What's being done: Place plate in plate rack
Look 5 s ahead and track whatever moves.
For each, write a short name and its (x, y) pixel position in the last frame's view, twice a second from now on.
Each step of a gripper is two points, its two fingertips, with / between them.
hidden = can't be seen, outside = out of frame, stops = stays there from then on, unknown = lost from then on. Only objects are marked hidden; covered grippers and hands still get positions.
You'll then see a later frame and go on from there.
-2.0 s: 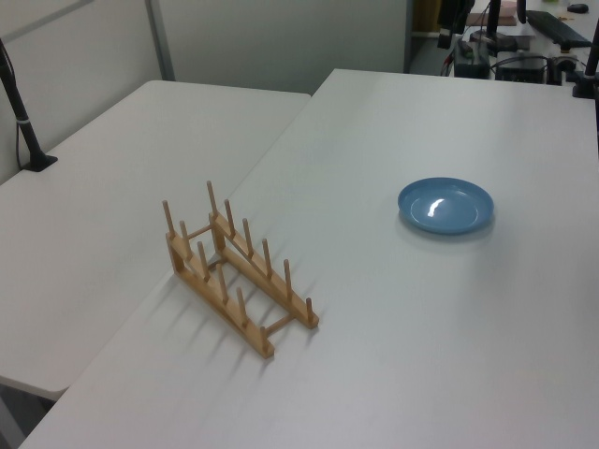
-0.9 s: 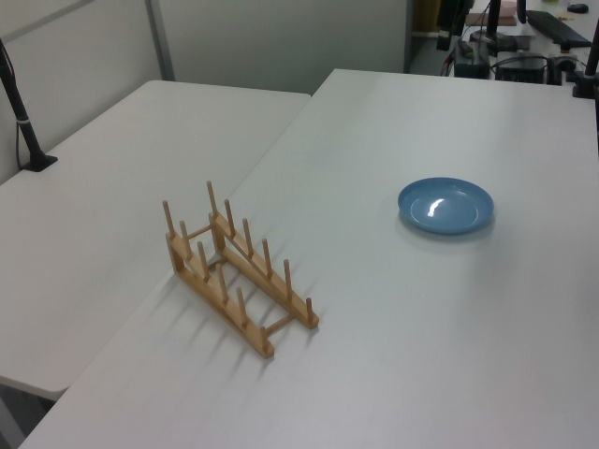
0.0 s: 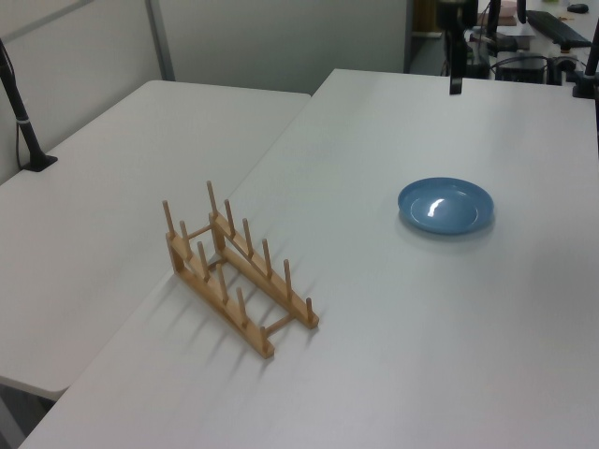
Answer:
blue plate: (446, 206) (446, 206) (446, 206) (446, 204) (426, 204) (413, 207) (414, 209) (413, 210) (413, 210) (409, 211) (403, 212)
gripper: (451, 78)/(455, 96) (444, 129)/(448, 147) (440, 162)/(444, 181) (441, 179)/(441, 191) (433, 183)/(432, 187) (394, 133)/(394, 133) (383, 115)/(383, 115) (412, 146)/(410, 155) (419, 165)/(414, 183) (419, 187)/(416, 196) (413, 192)/(412, 195)

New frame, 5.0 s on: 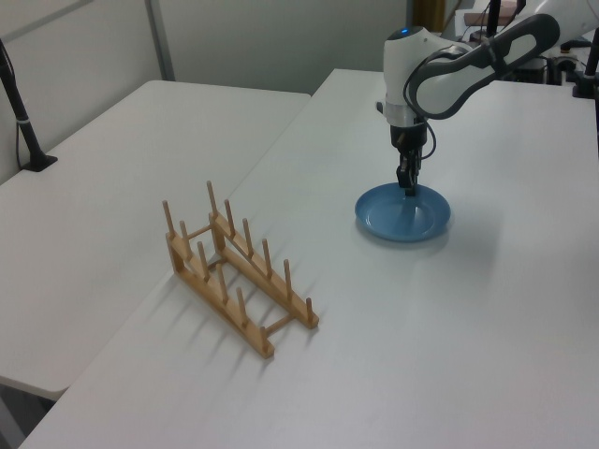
blue plate: (402, 212) (399, 214) (394, 208) (385, 196) (369, 176) (335, 146) (285, 128) (250, 132) (228, 138) (211, 147) (206, 167)
gripper: (413, 192)/(412, 195) (409, 192)/(408, 195) (405, 180)/(404, 183) (399, 167)/(399, 168) (386, 148)/(385, 149) (351, 108)/(350, 110) (298, 80)/(298, 83) (260, 85)/(260, 88) (238, 82)/(239, 85) (219, 94)/(219, 97) (215, 115)/(216, 118)

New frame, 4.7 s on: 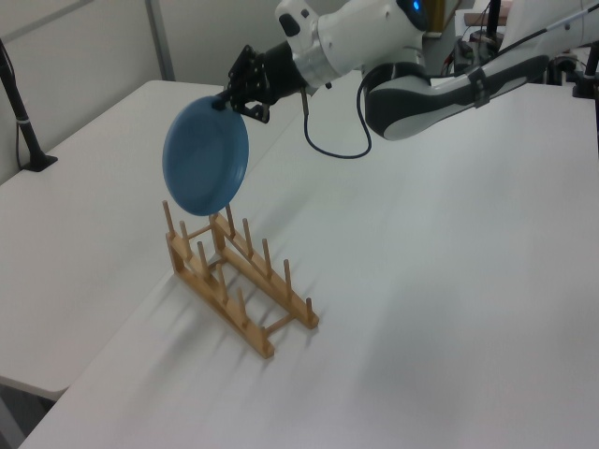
blue plate: (206, 155) (206, 177) (205, 184) (204, 184) (203, 183) (200, 177) (196, 163) (196, 169) (196, 174) (197, 184) (200, 198)
gripper: (216, 102)/(216, 105) (214, 124)/(214, 127) (212, 131)/(213, 134) (212, 129)/(212, 132) (212, 129)/(212, 132) (210, 124)/(211, 127) (208, 108)/(208, 111) (207, 114)/(208, 117) (210, 119)/(210, 122) (209, 131)/(210, 134) (212, 143)/(212, 147)

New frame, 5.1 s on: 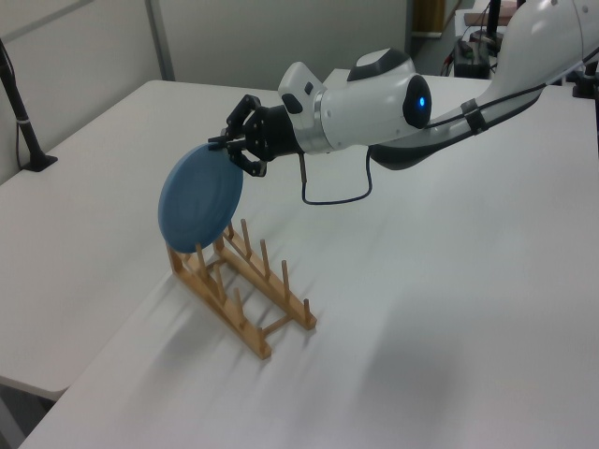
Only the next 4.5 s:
blue plate: (200, 198) (223, 204) (222, 205) (217, 208) stops
gripper: (212, 143)/(212, 147) (217, 130)/(218, 149) (221, 101)/(222, 152) (224, 47)/(216, 101) (255, 8)/(237, 48) (351, 2)/(323, 8) (437, 32)/(414, 35) (466, 46)/(450, 53) (452, 43)/(439, 52) (450, 44)/(440, 58)

